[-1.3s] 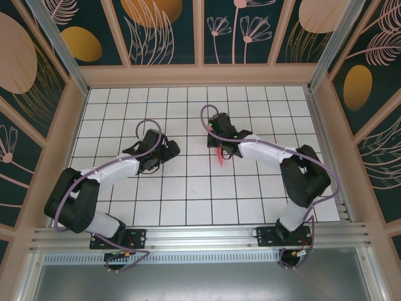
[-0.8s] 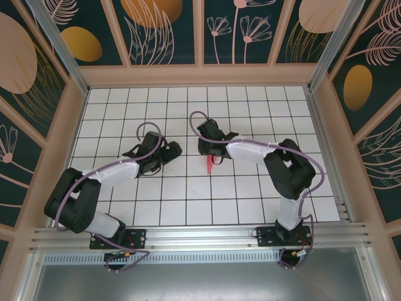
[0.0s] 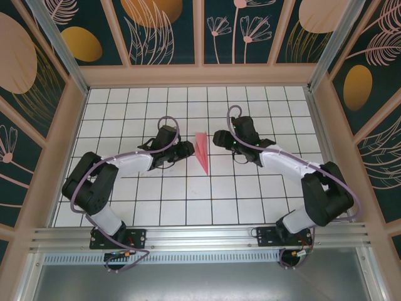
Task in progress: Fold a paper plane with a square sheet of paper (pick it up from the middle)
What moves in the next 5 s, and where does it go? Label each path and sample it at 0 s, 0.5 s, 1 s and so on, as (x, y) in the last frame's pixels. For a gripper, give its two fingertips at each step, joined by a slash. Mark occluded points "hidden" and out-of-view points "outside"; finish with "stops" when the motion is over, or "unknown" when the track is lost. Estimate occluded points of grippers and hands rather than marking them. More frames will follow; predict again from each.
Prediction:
robot's left gripper: (185, 153)/(192, 149) (191, 151)/(193, 150) (197, 149)/(197, 149) (197, 151)/(198, 151) stops
robot's right gripper: (216, 137)/(227, 140) (203, 145)/(210, 146) (207, 146)/(211, 146) (213, 147)/(215, 148) (216, 150)/(219, 151) (210, 142)/(214, 143) (205, 151)/(207, 151) (204, 156)/(209, 156) (203, 161)/(212, 161) (202, 162)/(212, 161) (205, 160)/(212, 160)

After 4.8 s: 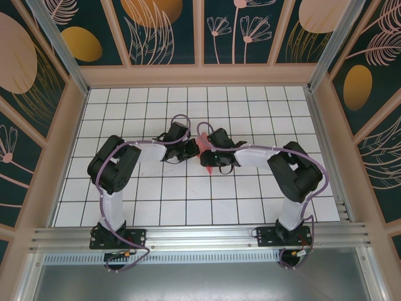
red paper plane: (206, 151) (206, 151) (212, 149) (215, 147) (214, 146) (211, 138) (209, 132) stops
robot's left gripper: (198, 152)/(198, 152) (198, 152)/(199, 152) (182, 142)/(191, 137) (165, 146)/(180, 139) (157, 145)/(175, 136) (150, 146)/(169, 137) (148, 151)/(167, 142) (147, 151)/(167, 142) (126, 134)/(148, 126) (87, 152)/(107, 139) (99, 143)/(121, 135)
robot's right gripper: (204, 161)/(212, 160) (207, 160)/(211, 160) (215, 156)/(216, 156) (216, 156)/(218, 156) (216, 156)/(218, 156) (212, 140)/(213, 140) (210, 138)/(212, 138) (208, 135)/(216, 136) (240, 106)/(260, 114) (289, 134)/(309, 145) (279, 133)/(299, 140)

